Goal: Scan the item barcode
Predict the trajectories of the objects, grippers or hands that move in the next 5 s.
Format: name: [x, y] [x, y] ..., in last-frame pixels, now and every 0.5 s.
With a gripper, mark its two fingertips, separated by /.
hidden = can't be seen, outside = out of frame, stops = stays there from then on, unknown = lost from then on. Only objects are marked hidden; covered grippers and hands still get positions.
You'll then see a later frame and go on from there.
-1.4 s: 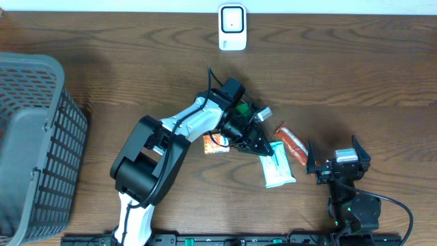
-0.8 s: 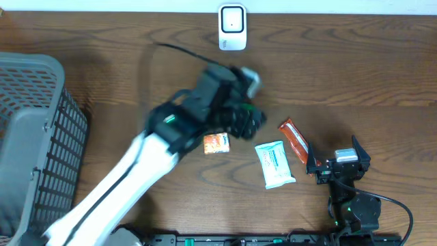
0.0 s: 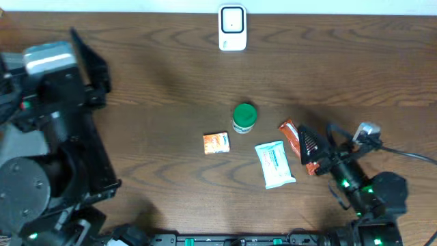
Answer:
red snack bar: [298, 146] [301, 146] [304, 147] [307, 147] [310, 147] [310, 147] [310, 147] [308, 142] [304, 140] [300, 140] [297, 139]
robot's left gripper: [3, 44]/[73, 30] outside/[14, 82] outside/[27, 84] outside/[28, 84] outside/[28, 84] outside/[29, 83] outside/[29, 83] outside/[31, 83] outside/[39, 81] stops
robot's right gripper: [303, 126]/[326, 126] [299, 143]/[299, 143] [286, 119]/[286, 119] [281, 131]/[281, 131] [290, 113]/[290, 113] [319, 131]/[319, 131] [311, 130]/[311, 130] [311, 132]/[311, 132] [301, 122]/[301, 122] [300, 121]/[300, 121] [290, 117]/[290, 117]

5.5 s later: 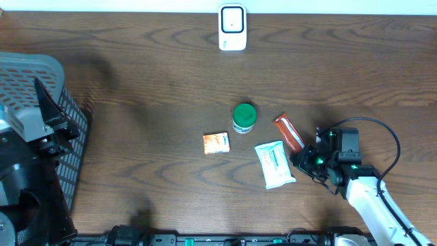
red snack bar: [295, 140] [299, 133] [300, 131] [300, 131] [300, 131] [297, 128] [293, 123] [297, 119] [292, 99] [267, 49] [243, 9]
robot's left gripper: outside/[37, 80] outside/[37, 79] outside/[36, 79] outside/[38, 79] outside/[38, 79] outside/[38, 79] outside/[31, 80] outside/[20, 79] stops
robot's right gripper: [292, 158]/[292, 158] [312, 152]/[312, 152] [301, 112]/[325, 133] [310, 120]/[316, 151] [303, 124]/[304, 145] [313, 137]/[313, 137] [305, 108]/[305, 108] [312, 118]/[312, 118] [309, 63]/[309, 63] outside outside

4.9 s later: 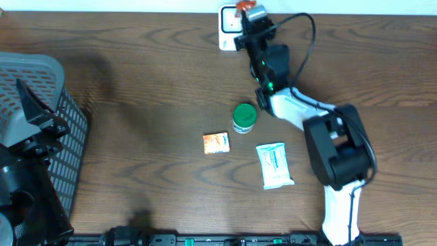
red snack bar: [247, 9] [229, 11] [229, 10] [231, 16] [231, 29] hidden hidden [419, 127] hidden hidden [419, 127]
robot's right gripper: outside [222, 3]/[222, 3] [222, 0]/[222, 0] [223, 13]/[223, 13] [219, 29]/[219, 29] outside outside outside [416, 45]/outside [310, 104]/[345, 114] [274, 112]/[300, 141]

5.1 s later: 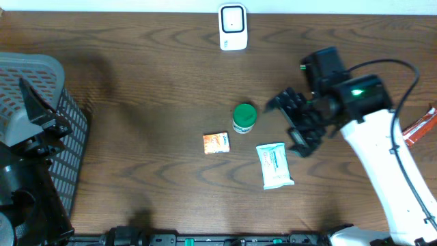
white jar with green lid: [244, 118] [244, 118] [244, 118] [244, 119] [247, 120] [259, 121] [257, 109] [243, 66] [231, 22] hidden hidden
robot's left gripper: outside/[24, 79] outside/[24, 79] outside/[24, 79] outside/[24, 79] outside/[24, 79] outside/[51, 99] [39, 186]/[90, 179] [42, 199]/[93, 193] stops
robot's right gripper: [266, 110]/[287, 145] [240, 98]/[244, 132] [240, 99]/[242, 130] [240, 108]/[241, 130] [234, 111]/[243, 129] [247, 112]/[258, 129] [248, 110]/[256, 126] [236, 101]/[244, 109] [218, 22]/[241, 15] outside [222, 13]/[239, 5]

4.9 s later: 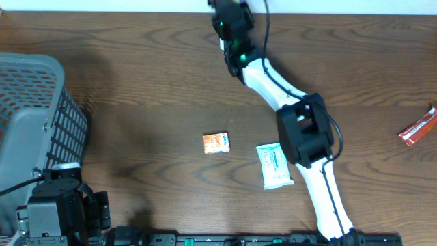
pale teal wipes packet: [274, 165] [274, 165] [274, 165] [274, 165] [274, 165] [274, 165] [274, 165] [274, 165] [274, 165] [261, 152] [255, 139]
robot's right gripper: [221, 5]/outside [225, 10]/[242, 2] outside [382, 73]/[402, 77] [413, 96]/[428, 113] outside [272, 80]/[311, 84] [258, 146]/[290, 140] [254, 176]/[286, 170] [253, 166]/[270, 165] [232, 96]/[261, 91]

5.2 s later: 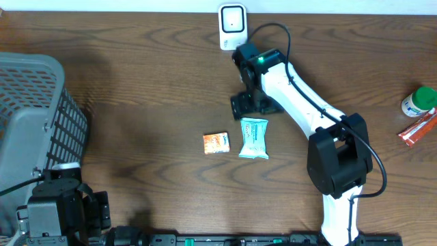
pale teal wipes packet: [254, 138] [253, 138] [241, 112] [231, 87] [231, 87] [231, 87] [224, 94] [218, 106] [226, 109] stops
robot's right gripper: [239, 116]/[271, 111] [240, 136]/[259, 136] [228, 85]/[243, 85] [223, 85]/[253, 84] [225, 73]/[248, 70] [238, 72]/[259, 69] [219, 86]/[224, 84] [243, 96]/[243, 96] [249, 80]/[273, 71] [229, 90]/[245, 78] [220, 106]/[231, 95]

